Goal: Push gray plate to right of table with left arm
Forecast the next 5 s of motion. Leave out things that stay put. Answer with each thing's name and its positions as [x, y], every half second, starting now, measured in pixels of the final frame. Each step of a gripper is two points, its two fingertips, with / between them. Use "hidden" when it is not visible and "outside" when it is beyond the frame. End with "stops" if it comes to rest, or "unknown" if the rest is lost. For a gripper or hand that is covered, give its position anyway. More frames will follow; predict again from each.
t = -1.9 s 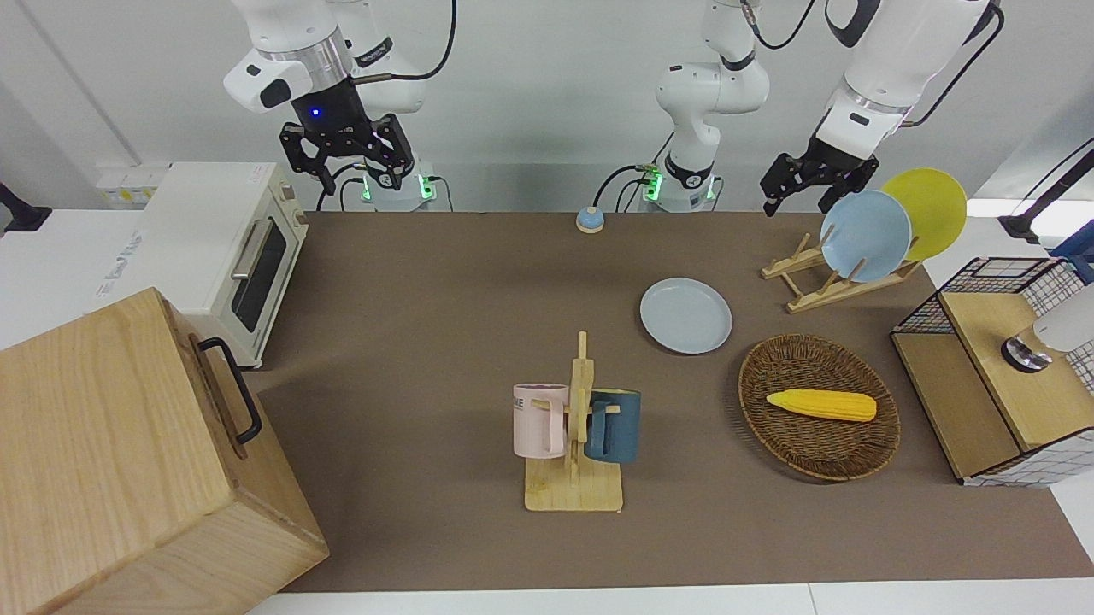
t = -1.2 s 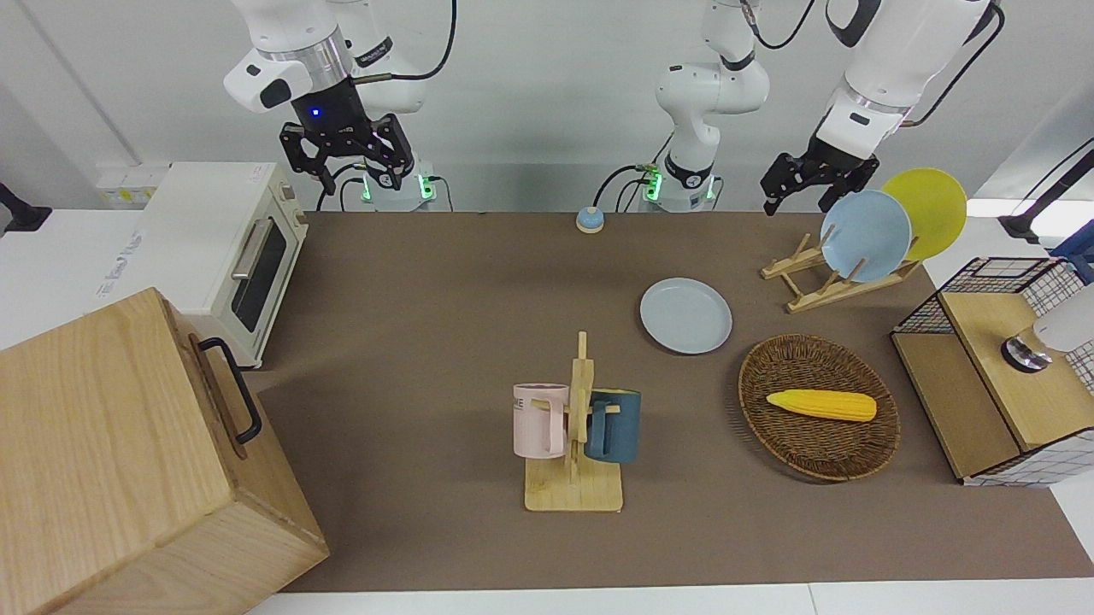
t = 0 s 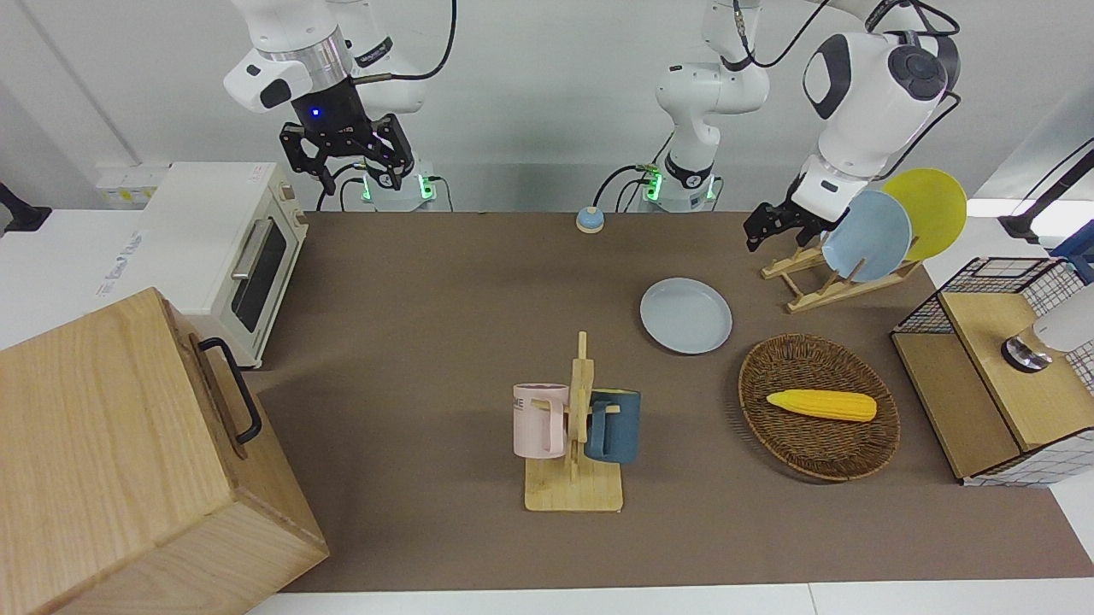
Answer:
right gripper: [752, 249]/[800, 244] [743, 269]/[791, 262] [735, 285]/[779, 278] [728, 290]/[769, 284] [721, 295]/[760, 290] [715, 298]/[750, 294] [710, 300]/[741, 297] [705, 302]/[732, 300] [712, 305]/[721, 305] stops

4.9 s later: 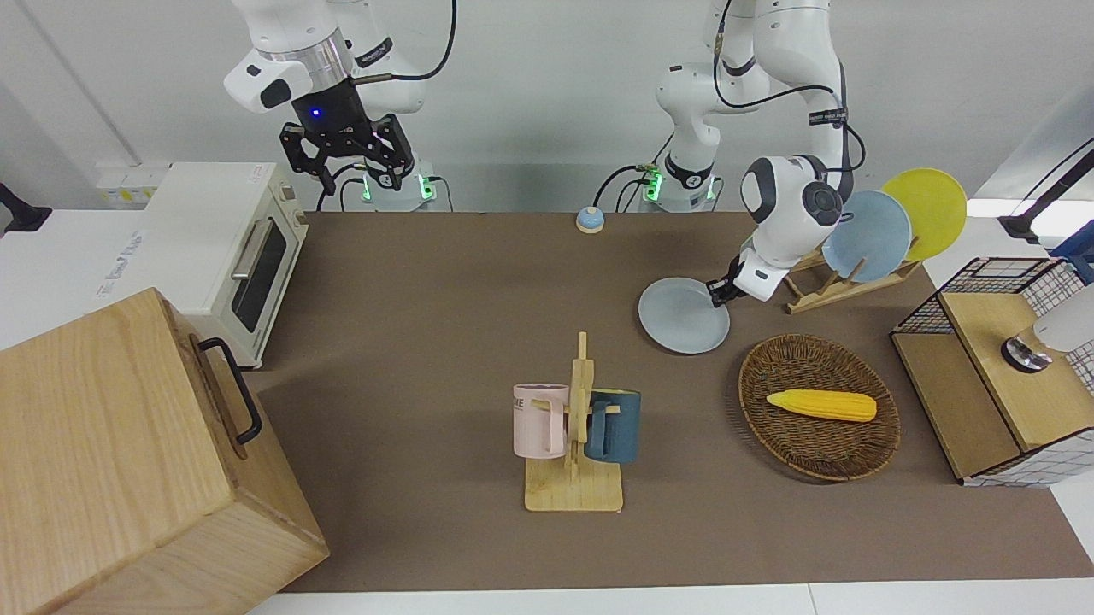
gray plate: [684, 316] [679, 314] [656, 312] [630, 311] [591, 309] [562, 309] [548, 307] [522, 306] [496, 305] [485, 305] [480, 306]
right gripper: [713, 306]/[718, 306] [710, 306]/[715, 306] [688, 304]/[693, 304] [662, 302]/[667, 302] [624, 300]/[629, 300] [595, 299]/[600, 299] [580, 296]/[585, 296] [556, 295]/[561, 295] [531, 293]/[536, 293] [521, 293]/[526, 293] [515, 294]/[526, 293]

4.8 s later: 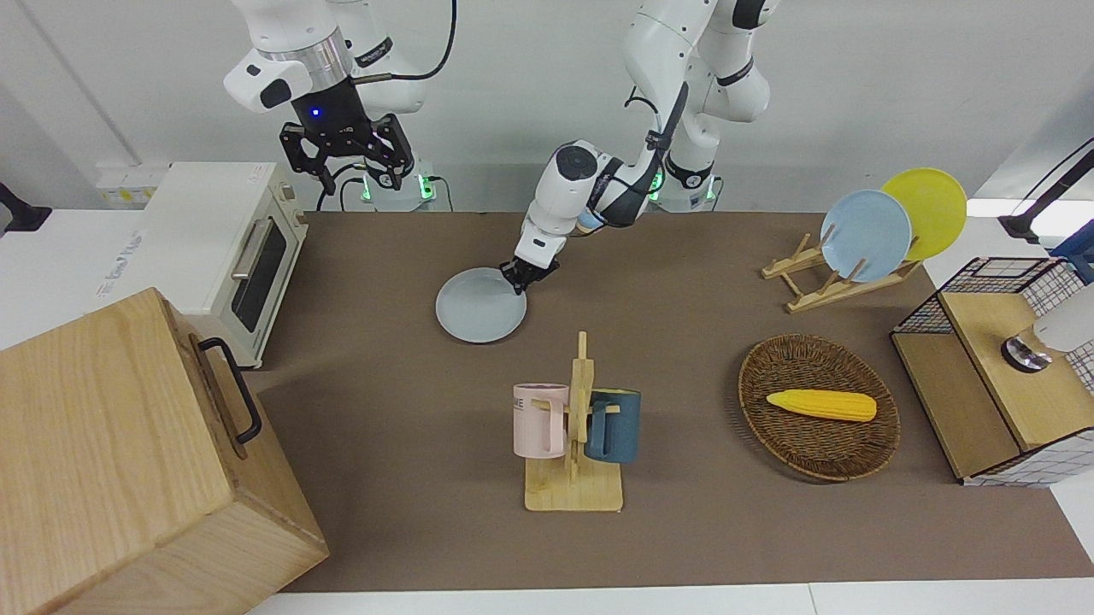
right gripper: [516, 294]/[521, 294] [512, 295]/[532, 292] [508, 295]/[543, 290] [521, 300]/[563, 293] [552, 300]/[597, 293] [606, 300]/[653, 294] [668, 302]/[716, 296] [723, 274]/[773, 267] [756, 236]/[807, 231] [768, 202]/[821, 194] [771, 195]/[827, 186]

